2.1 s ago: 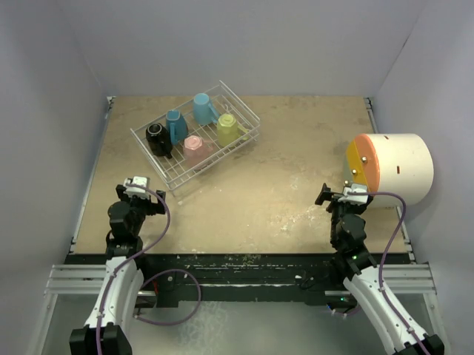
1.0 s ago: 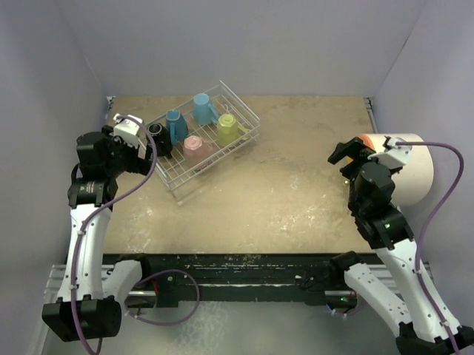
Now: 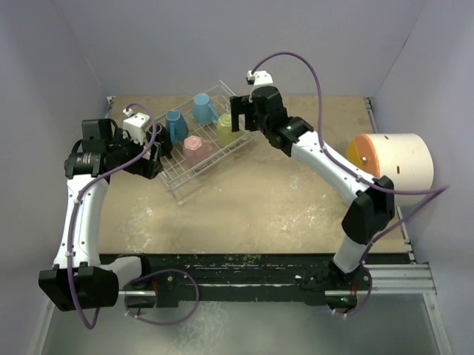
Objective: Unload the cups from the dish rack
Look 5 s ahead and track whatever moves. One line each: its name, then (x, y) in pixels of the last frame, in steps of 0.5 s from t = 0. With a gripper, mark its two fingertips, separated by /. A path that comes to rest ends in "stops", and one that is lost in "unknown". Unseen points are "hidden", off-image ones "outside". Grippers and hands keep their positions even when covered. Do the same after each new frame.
pink mug: (196, 150) (196, 150) (194, 149) (190, 147) (189, 147) (182, 152) (180, 148) (184, 140) (189, 129) (199, 117) (203, 136)
robot's left gripper: (139, 158)/(163, 167) (146, 158)/(168, 168) (151, 156)/(171, 166) (151, 156)/(171, 166) (149, 156)/(170, 165) (145, 155)/(168, 163) (144, 156)/(167, 164) (144, 158)/(167, 166) (145, 160)/(167, 169) (147, 160)/(169, 173) (153, 156)/(173, 178)
robot's right gripper: (233, 119)/(259, 114) (198, 141)/(218, 128) (196, 147)/(211, 131) (195, 153)/(206, 135) (193, 154)/(200, 135) (188, 164)/(193, 150) (190, 151)/(192, 147) (196, 146)/(197, 144) (200, 134)/(201, 132) (209, 122)/(211, 120) (214, 143)/(216, 142)

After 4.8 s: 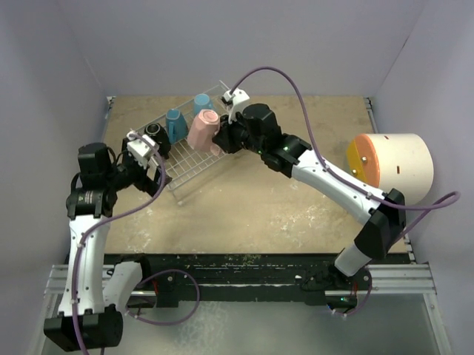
pink mug: (204, 132) (202, 146) (193, 156) (187, 160) (195, 171) (206, 173) (235, 172) (256, 171) (264, 169) stops
robot's left gripper: (151, 159)/(171, 177) (157, 154)/(175, 182) (162, 149)/(175, 176) (165, 152)/(175, 176) (187, 160)/(190, 176) (202, 159)/(202, 162) (236, 169)/(236, 172) (255, 166)/(255, 168) (261, 153)/(265, 174) (238, 112)/(248, 138) (169, 136)/(186, 162)
robot's right gripper: (215, 137)/(217, 136) (215, 151)/(217, 151) (207, 160)/(208, 160) (201, 166)/(202, 167) (206, 178)/(207, 180) (218, 175)/(222, 183) (270, 148)/(290, 157) (304, 167)/(328, 177) (299, 170)/(325, 179) (288, 159)/(315, 163) (230, 126)/(255, 119)

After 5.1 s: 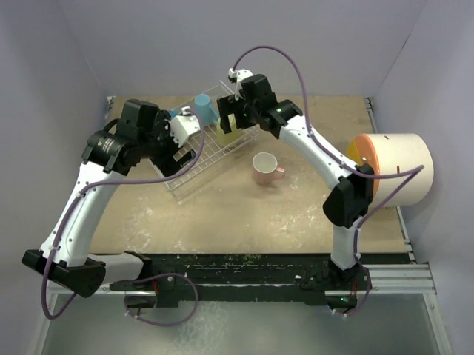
yellow-green mug: (228, 129) (228, 129) (227, 129) (225, 129) (224, 129) (224, 126) (222, 126) (217, 123) (212, 117) (218, 134) (212, 142)
robot's left gripper: (166, 140)/(183, 166) (156, 147)/(175, 169) (146, 145)/(166, 163) (148, 146)/(168, 164) (147, 149)/(167, 167) (149, 148)/(169, 166) (149, 147)/(169, 165) (151, 142)/(171, 162) (163, 137)/(181, 163) (176, 130)/(190, 161) (191, 134)/(198, 160)
robot's right gripper: (223, 125)/(247, 116) (235, 122)/(255, 114) (231, 122)/(248, 115) (225, 123)/(242, 114) (225, 129)/(240, 121) (226, 133)/(238, 125) (225, 137)/(232, 134) (222, 137)/(224, 136) (220, 121)/(223, 120) (222, 156)/(223, 157) (212, 157)/(212, 158)

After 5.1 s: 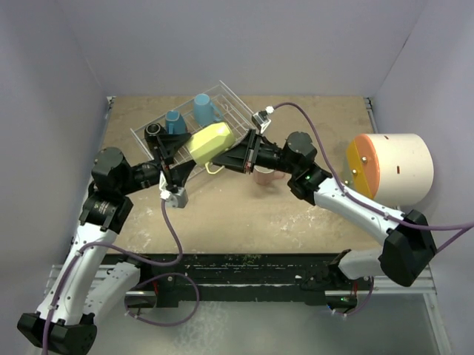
yellow-green mug: (210, 144) (209, 149) (220, 157) (231, 177) (234, 191) (236, 194) stops
robot's left gripper: (191, 135)/(197, 159) (194, 141)/(197, 155) (210, 144)/(211, 146) (230, 171)/(229, 173) (230, 184)/(230, 186) (235, 176)/(236, 194) (215, 143)/(220, 170) (107, 139)/(130, 154) (113, 148)/(135, 159) (141, 154)/(160, 163) (149, 157)/(158, 159)
robot's right gripper: (213, 160)/(213, 161) (212, 171)/(212, 172) (219, 169)/(223, 174) (272, 144)/(289, 148) (283, 152)/(303, 157) (289, 151)/(310, 156) (279, 132)/(303, 136) (198, 122)/(223, 120) (185, 133)/(207, 129) (215, 113)/(237, 108) (214, 114)/(234, 107)

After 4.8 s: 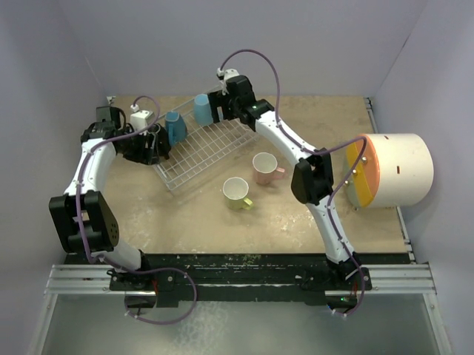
light blue mug: (204, 109) (213, 116) (213, 118) (213, 118) (213, 118) (213, 118) (213, 118) (215, 118) (218, 104) (198, 145) (182, 156)
robot's left gripper: (146, 157)/(159, 161) (149, 157)/(151, 157) (145, 156)/(153, 158) (137, 147)/(155, 154) (138, 141)/(158, 151) (139, 139)/(160, 151) (139, 138)/(160, 151) (142, 138)/(161, 156) (157, 123)/(171, 154) (163, 132)/(172, 161) (165, 140)/(171, 162)
robot's right gripper: (214, 115)/(234, 108) (215, 118)/(234, 109) (223, 134)/(233, 129) (219, 121)/(227, 117) (218, 121)/(227, 116) (219, 120)/(225, 117) (218, 127)/(224, 124) (221, 127)/(223, 127) (225, 118)/(226, 118) (206, 159)/(207, 160) (188, 172)/(189, 173)

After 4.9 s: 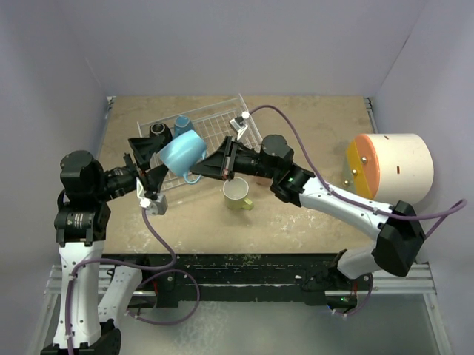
light blue mug: (183, 155) (174, 168) (173, 190) (180, 202) (191, 207) (194, 215) stops
robot's left gripper: (165, 138)/(171, 162) (165, 153)/(166, 154) (168, 171)/(169, 173) (184, 191)/(184, 193) (195, 197)/(195, 199) (195, 205)/(195, 206) (199, 190)/(194, 214) (173, 151)/(176, 178) (123, 146)/(141, 164) (125, 159)/(143, 177) (127, 164)/(146, 180)
robot's right gripper: (191, 169)/(192, 170) (177, 185)/(177, 186) (220, 167)/(228, 169) (242, 157)/(255, 160) (243, 158)/(257, 162) (245, 158)/(259, 161) (246, 159)/(261, 163) (223, 138)/(245, 139) (183, 135)/(206, 133) (179, 139)/(201, 137) (173, 138)/(194, 137)

